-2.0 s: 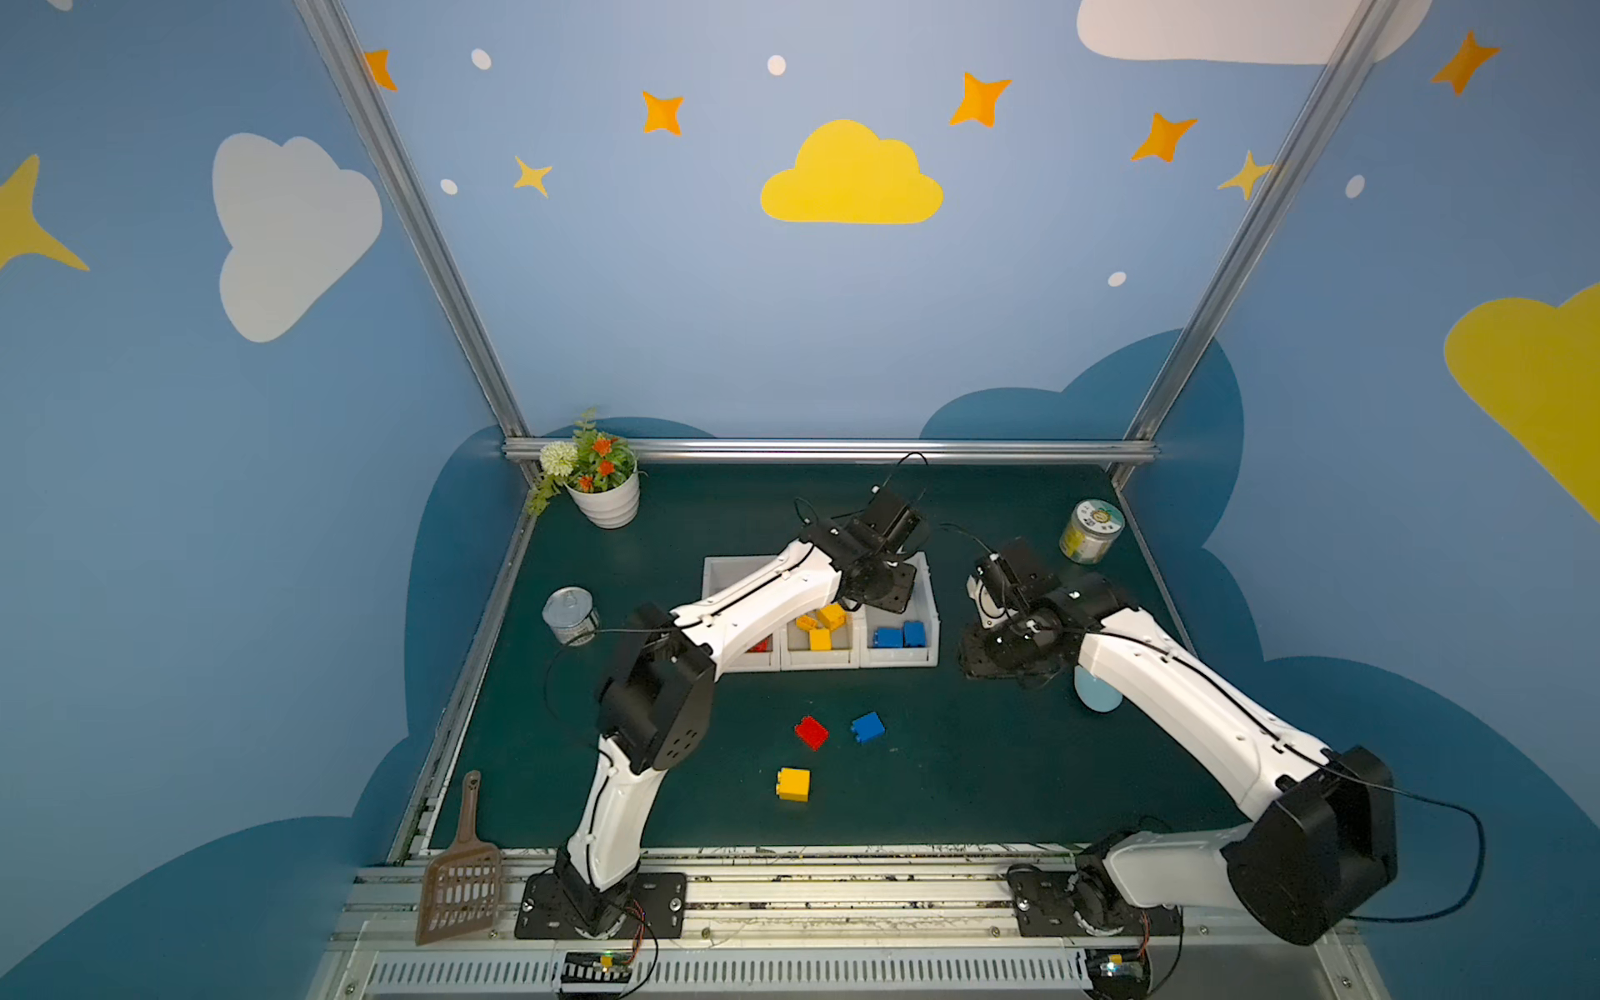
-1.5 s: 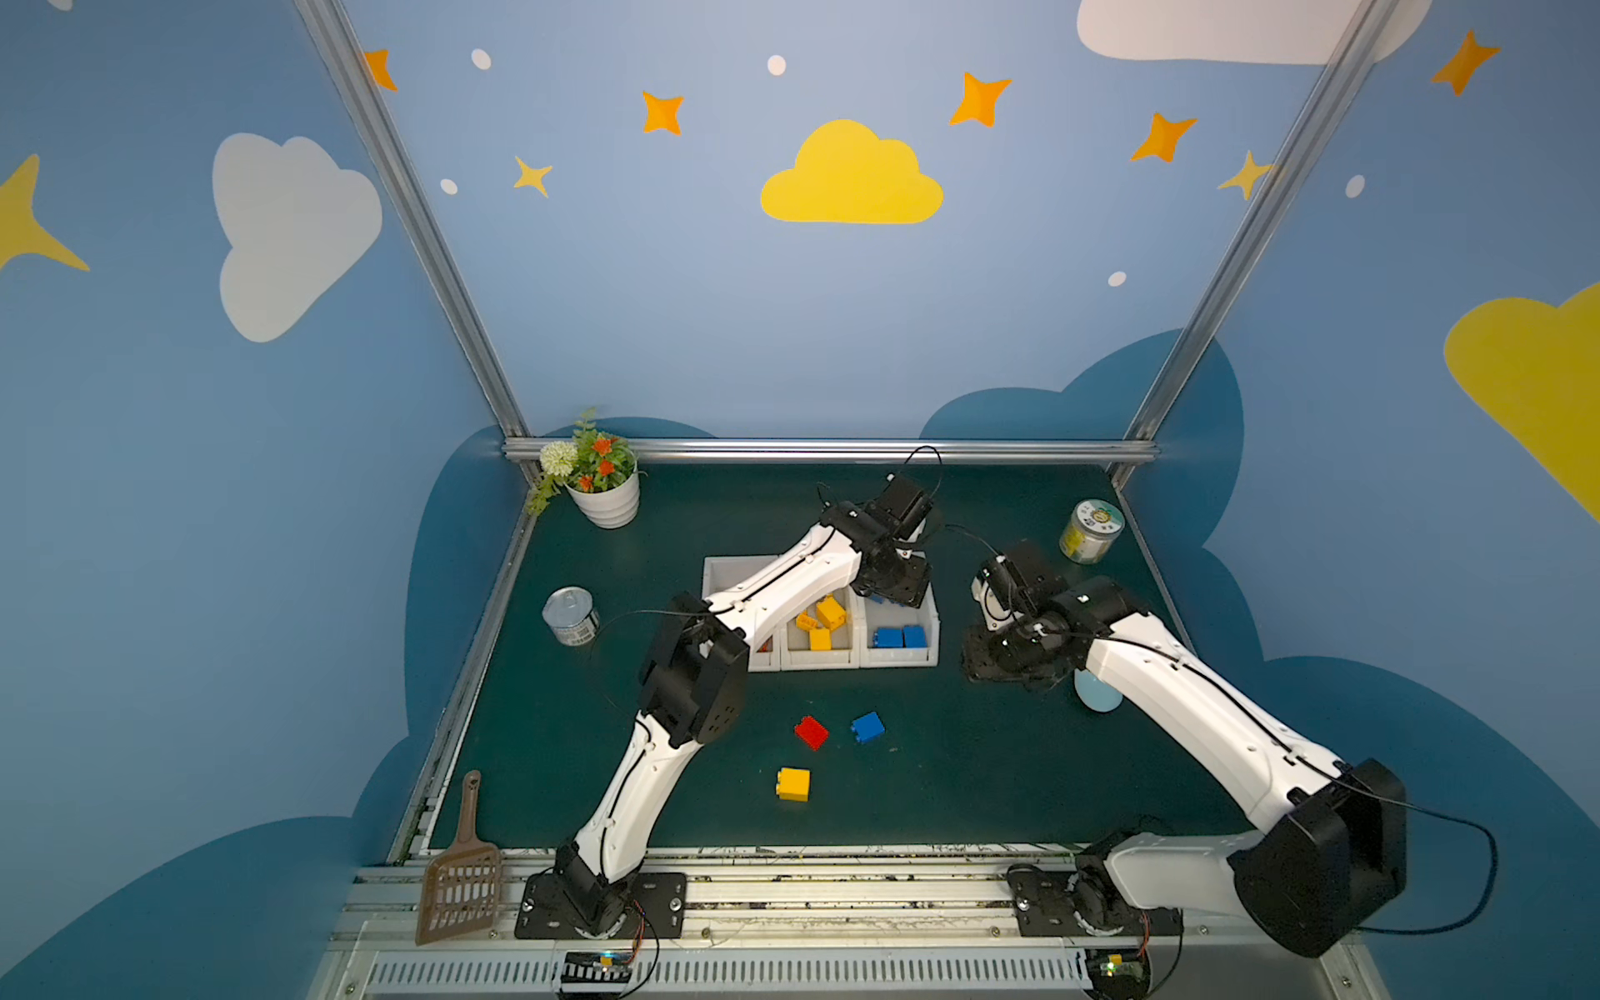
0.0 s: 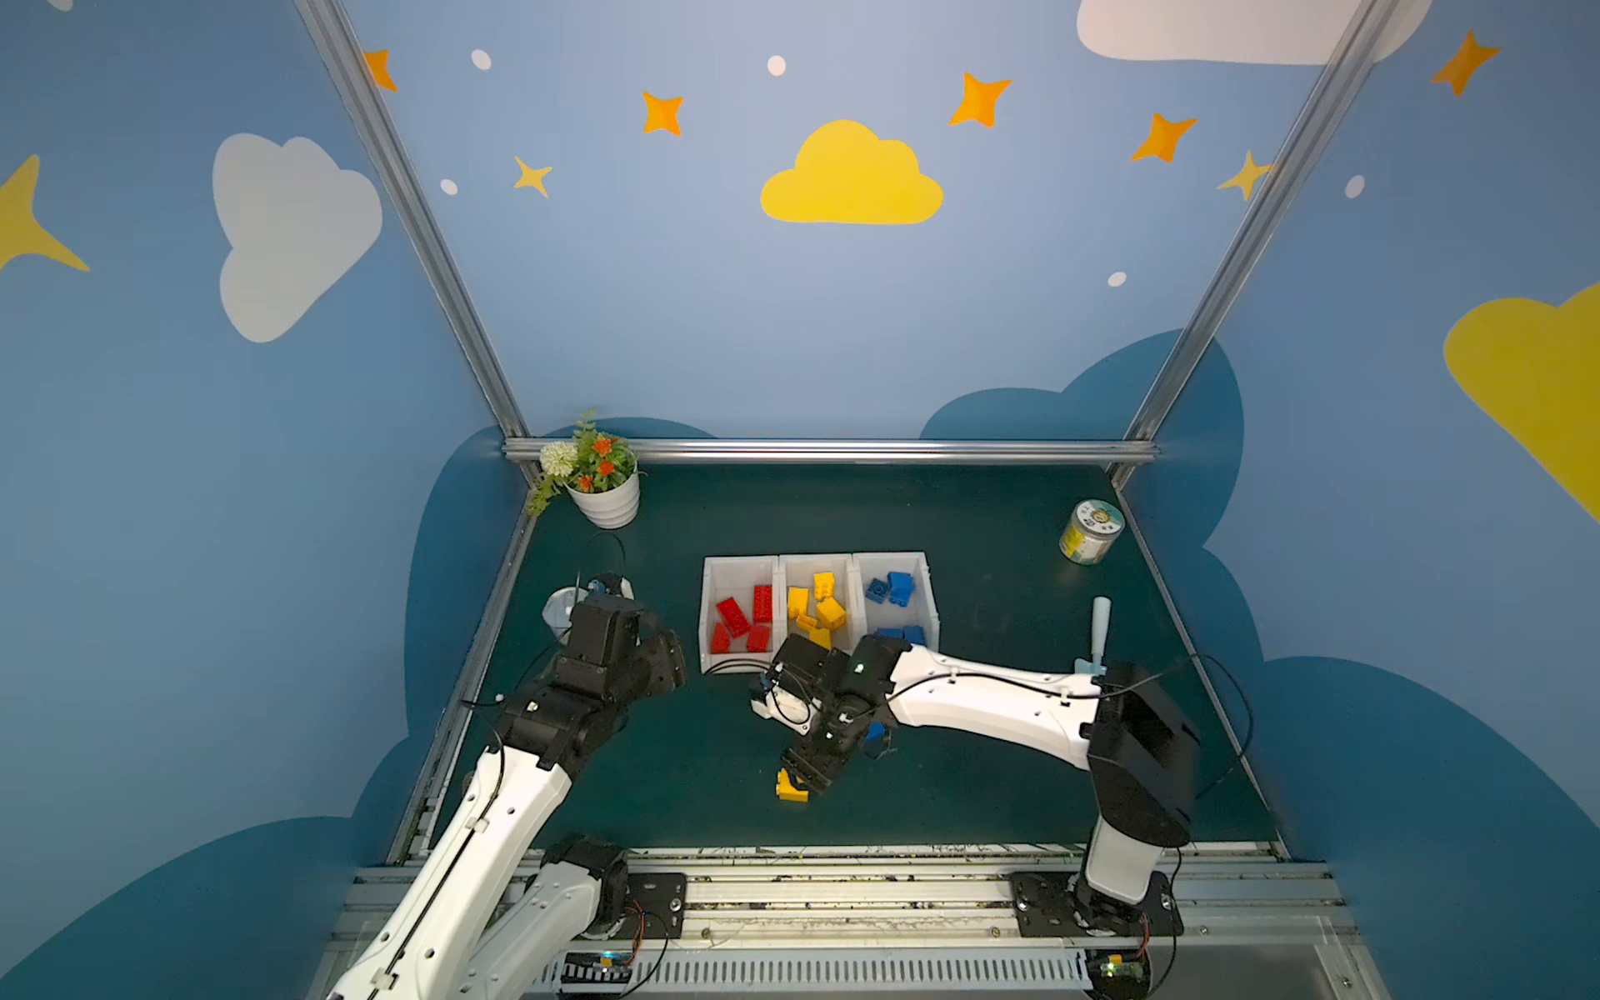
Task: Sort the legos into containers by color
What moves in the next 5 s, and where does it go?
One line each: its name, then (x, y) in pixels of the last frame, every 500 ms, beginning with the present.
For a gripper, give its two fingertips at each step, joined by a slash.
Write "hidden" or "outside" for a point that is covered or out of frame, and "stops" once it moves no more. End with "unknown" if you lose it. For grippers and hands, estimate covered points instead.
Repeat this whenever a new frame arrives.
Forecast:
yellow lego brick: (792, 785) hidden (797, 762) (802, 617) (801, 630) (800, 637) hidden hidden (800, 637) hidden (800, 637)
left gripper: (677, 680)/(675, 650) (670, 707)/(668, 677) (670, 707)/(668, 677) (691, 724)/(686, 694) (717, 737)/(714, 706) (745, 742)/(749, 719) (776, 734)/(797, 734) (798, 730)/(827, 742) (799, 717)/(819, 729) (779, 665)/(801, 674) (723, 587)/(746, 587)
right gripper: (785, 770)/(812, 787) (780, 782)/(805, 795) (788, 760)/(810, 770) (802, 602)/(820, 622) (801, 596)/(822, 618) (828, 600)/(846, 624) (898, 620)/(906, 648) (945, 634)/(947, 664) (952, 640)/(955, 670) stops

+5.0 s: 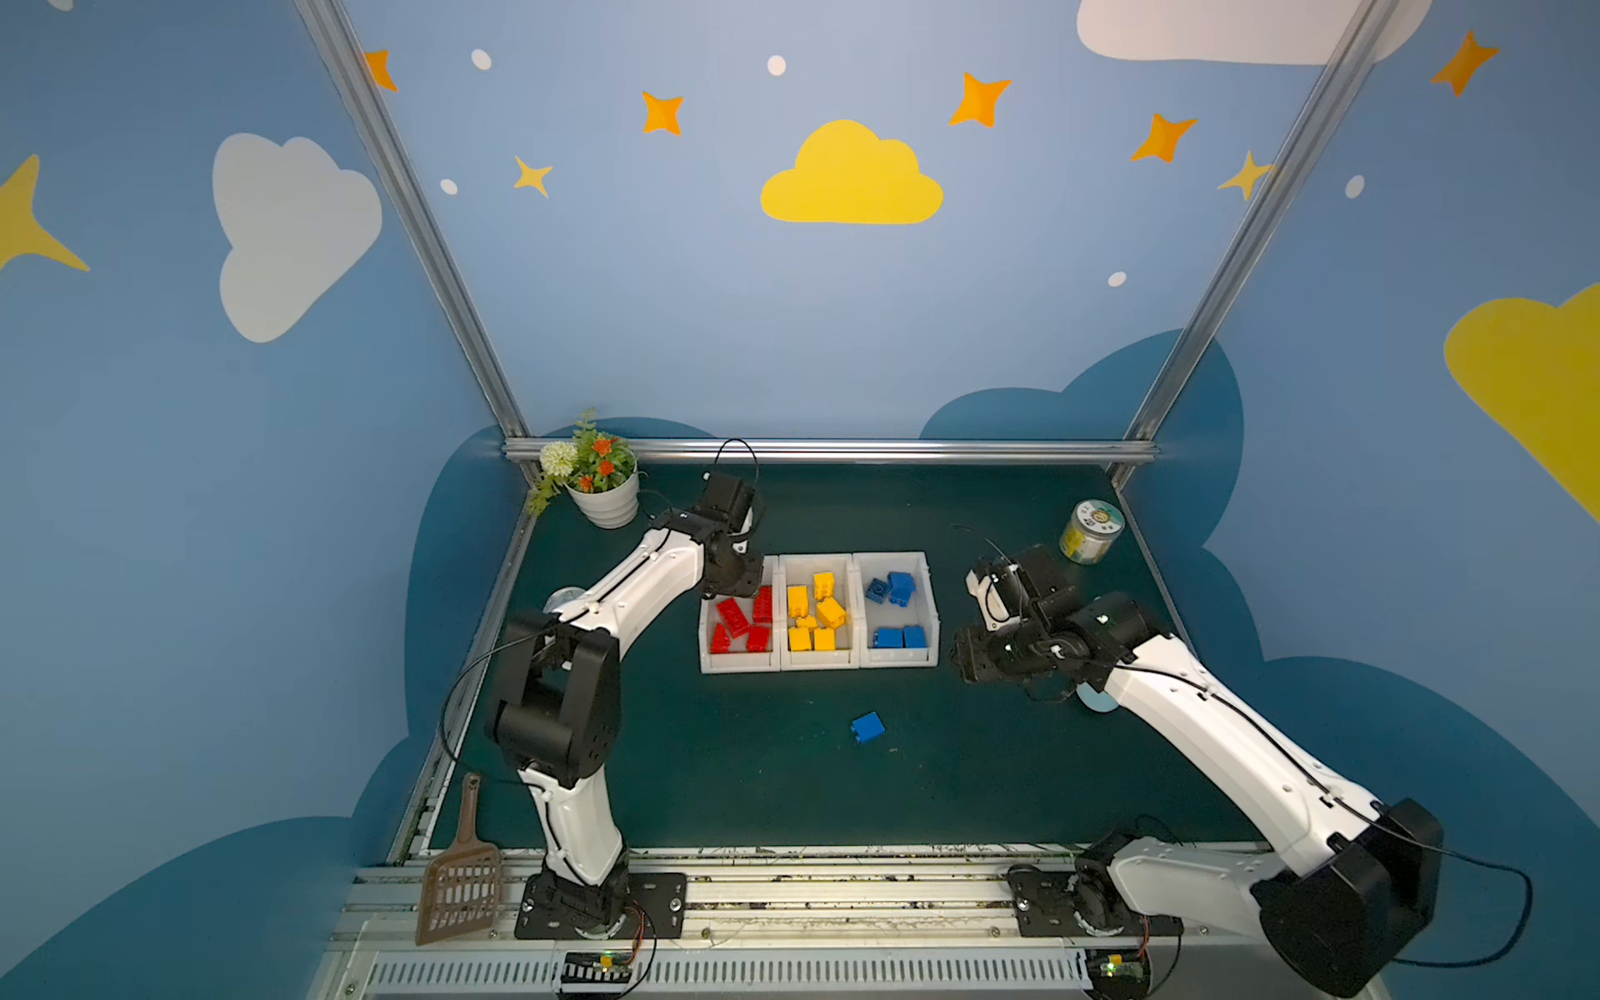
blue lego brick: (868, 727) (868, 727) (868, 727) (868, 727) hidden hidden hidden hidden (885, 607) stops
left gripper: (723, 587)/(745, 587) (725, 582)/(755, 585) (712, 591)/(741, 589) (709, 636)/(712, 606) (706, 681)/(706, 651) (705, 692)/(705, 662) (703, 696)/(703, 666) (703, 699)/(702, 668) (698, 690)/(695, 660) (686, 664)/(683, 634) (681, 656)/(680, 628)
right gripper: (955, 642)/(957, 672) (957, 647)/(960, 677) (940, 655)/(947, 687) (875, 692)/(892, 715) (859, 724)/(884, 719) (857, 732)/(881, 722) (874, 630)/(889, 640) (874, 594)/(889, 615) (905, 592)/(919, 620) (994, 592)/(997, 625) (1035, 632)/(1038, 660)

